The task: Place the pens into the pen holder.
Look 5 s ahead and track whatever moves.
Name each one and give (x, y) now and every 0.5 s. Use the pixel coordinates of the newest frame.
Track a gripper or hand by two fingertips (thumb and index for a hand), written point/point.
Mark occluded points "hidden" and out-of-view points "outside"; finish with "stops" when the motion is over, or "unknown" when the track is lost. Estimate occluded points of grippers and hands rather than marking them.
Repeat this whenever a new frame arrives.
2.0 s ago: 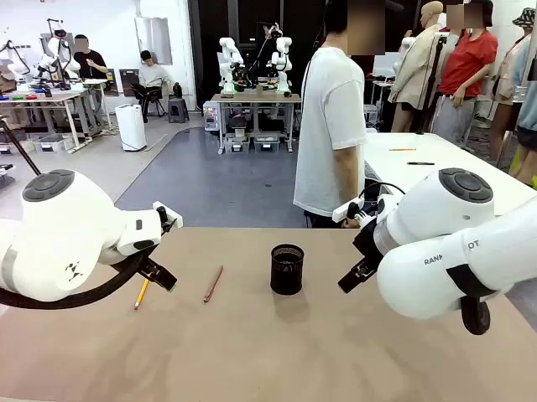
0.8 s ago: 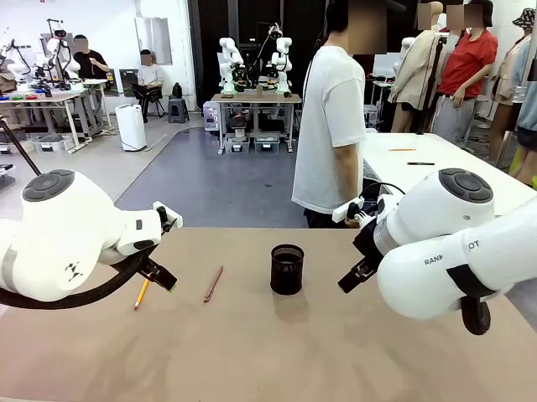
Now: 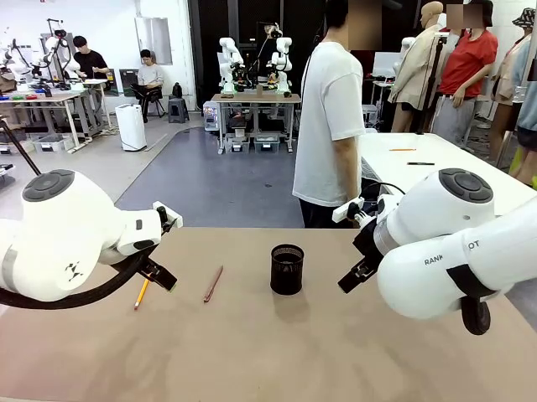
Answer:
robot's left gripper: (172, 288)/(145, 271) (182, 294)/(156, 278) (185, 262)/(166, 252) (167, 232)/(156, 214) (158, 203)/(149, 182) (142, 176)/(131, 157) (130, 166)/(119, 148) stops
robot's right gripper: (368, 269)/(341, 289) (347, 278)/(321, 296) (348, 258)/(326, 274) (368, 220)/(351, 235) (390, 189)/(375, 205) (420, 175)/(406, 191) (444, 171)/(430, 185) (443, 172)/(431, 187) (444, 166)/(433, 182) stops

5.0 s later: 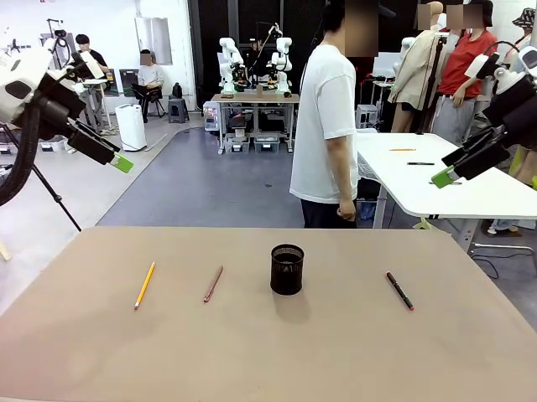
yellow pencil: (145, 286) (145, 286) (145, 286) (145, 286) (145, 286) (145, 286) (145, 286) (145, 286) (145, 286) (143, 286) (164, 268)
yellow pencil: (403, 150) (403, 150) (403, 149) (404, 144) (375, 132) (373, 134) (382, 137) (386, 140) (380, 140) (376, 139) hidden
black pen with red ends: (421, 163) (421, 163) (421, 163) (421, 163) (421, 163) (421, 163) (421, 163) (411, 157) (385, 142) (376, 138) hidden
hand on the left: (354, 217)/(348, 220) (353, 218)/(347, 221) (352, 216)/(346, 219) (357, 209)/(352, 214) (380, 131)/(385, 134) (378, 131)/(382, 136) (387, 135)/(391, 139) (391, 137)/(395, 142) (385, 137)/(389, 142) (383, 137)/(387, 143) (425, 171)/(429, 175)
hand on the right: outside (385, 142)/(391, 143) (396, 147)/(404, 148) (398, 143)/(404, 145) (375, 131)/(380, 132) (373, 131)/(377, 134) (391, 144)/(396, 146) (406, 157)/(412, 157) (382, 140)/(387, 143) (374, 136)/(378, 140) (363, 140)/(367, 145)
robot's left gripper: (130, 168)/(118, 152) (129, 193)/(103, 185) (138, 232)/(108, 225) (141, 237)/(111, 230) (142, 241)/(111, 235) (147, 262)/(115, 256) (160, 267)/(128, 263) (161, 271)/(131, 268) (159, 274)/(139, 272) (151, 273)/(148, 273) (169, 262)/(167, 262)

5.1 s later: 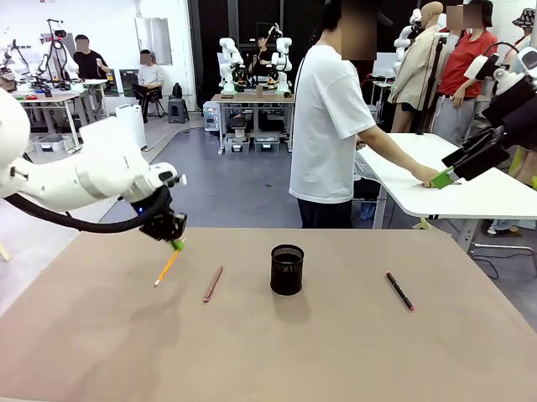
yellow pencil: (169, 263) (197, 211) (222, 190) (226, 187) (265, 198) (291, 205) (297, 224) (298, 248) (296, 257) stops
yellow pencil: hidden (364, 141) (367, 133) (367, 133) (368, 133) (367, 134) (363, 135) (347, 142) (337, 154) (346, 167) (355, 173)
black pen with red ends: hidden (368, 139) (368, 133) (368, 132) (369, 132) (369, 133) (364, 134) (346, 144) (336, 154) (332, 169) (291, 185)
pink pen: (445, 183) (427, 167) (383, 135) (370, 131) (372, 130) (372, 133) (365, 135) (348, 143) (338, 154) (345, 166) (353, 174)
hand on the left: (435, 180)/(440, 183) (420, 166)/(424, 169) (381, 138)/(384, 143) (368, 154)/(363, 164) (368, 157)/(363, 168) (372, 151)/(369, 160) (370, 132)/(373, 137) (353, 140)/(355, 146) (337, 151)/(337, 158) (326, 159)/(328, 167) (284, 168)/(284, 176)
hand on the right: (361, 142)/(364, 146) (364, 139)/(368, 143) (372, 128)/(376, 133) (373, 129)/(376, 133) (374, 129)/(377, 134) (373, 131)/(376, 136) (365, 132)/(369, 137) (348, 140)/(350, 147) (340, 151)/(339, 161) (344, 162)/(339, 171) (352, 170)/(346, 179)
robot's left gripper: (178, 252)/(175, 253) (202, 196)/(200, 196) (234, 167)/(233, 167) (234, 167)/(232, 166) (275, 180)/(274, 179) (299, 188)/(298, 186) (304, 203)/(303, 202) (304, 208)/(302, 202) (293, 204)/(286, 193) (248, 212)/(243, 200) (205, 203)/(202, 190)

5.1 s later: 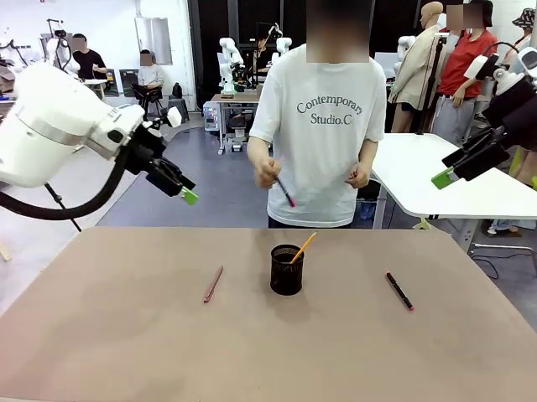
yellow pencil: (357, 174) (349, 176) (320, 179) (303, 182) (278, 191) (273, 235) (280, 261) stops
black pen with red ends: (283, 188) (278, 254) (282, 262) stops
pink pen: (355, 175) (348, 178) (321, 179) (307, 182) (322, 189) (332, 191) (319, 189) (300, 188) (299, 189) (292, 228) (284, 258)
hand on the left: (275, 170)/(275, 178) (272, 230)/(269, 239) (290, 189)/(293, 198) (295, 176)/(299, 184) (267, 180)/(269, 188) (261, 217)/(261, 225) (280, 216)/(281, 224) (300, 177)/(303, 183) (298, 177)/(298, 185) (291, 210)/(289, 218) (288, 209)/(282, 216)
hand on the right: (353, 172)/(347, 181) (345, 175)/(341, 184) (317, 177)/(311, 186) (302, 179)/(296, 188) (320, 185)/(315, 195) (332, 186)/(328, 196) (320, 182)/(316, 193) (302, 178)/(298, 191) (311, 185)/(314, 198) (335, 208)/(342, 217) (342, 223)/(347, 229)
robot's left gripper: (197, 202)/(195, 188) (165, 186)/(167, 173) (148, 180)/(149, 167) stops

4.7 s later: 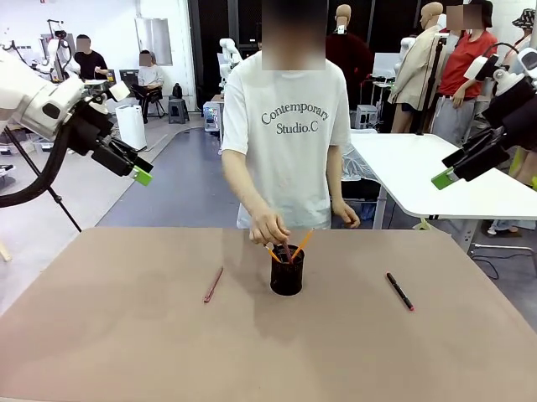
pink pen: (288, 254) (282, 261) stops
hand on the left: (288, 233)/(284, 240) (288, 193)/(281, 200) (277, 217)/(272, 225) (250, 229)/(244, 236) outside outside outside outside outside outside outside
hand on the right: (346, 220)/(352, 227) (339, 224)/(345, 231) (338, 226)/(342, 233) (337, 229)/(339, 236) outside outside outside outside outside outside outside
robot's right gripper: (445, 167)/(434, 184) (445, 167)/(434, 184) (447, 175)/(434, 190) (445, 173)/(427, 185) (446, 185)/(418, 198) (449, 209)/(419, 224) (449, 209)/(419, 223) (444, 229)/(413, 240) (424, 245)/(390, 251) (420, 252)/(386, 256) (419, 254)/(386, 259)

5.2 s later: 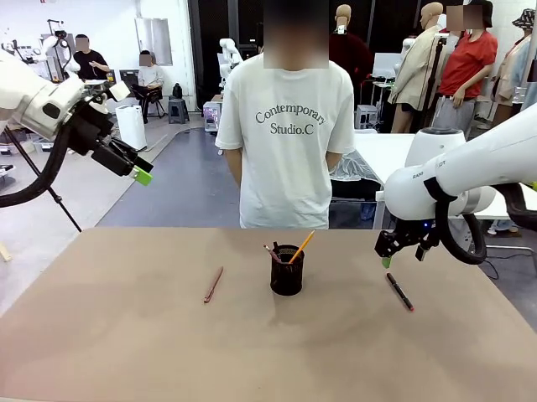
black pen with red ends: (400, 291) (400, 291) (400, 291) (400, 291) (400, 289) (398, 284) (397, 279) (390, 229) (395, 202) stops
robot's right gripper: (418, 261)/(385, 266) (414, 268)/(383, 272) (412, 275)/(381, 279) (410, 281)/(379, 285) (405, 282)/(380, 286) (396, 282)/(386, 283) (389, 276)/(385, 276) (374, 224)/(372, 224) (383, 183)/(382, 183) (384, 189)/(382, 189) (384, 189)/(382, 189)

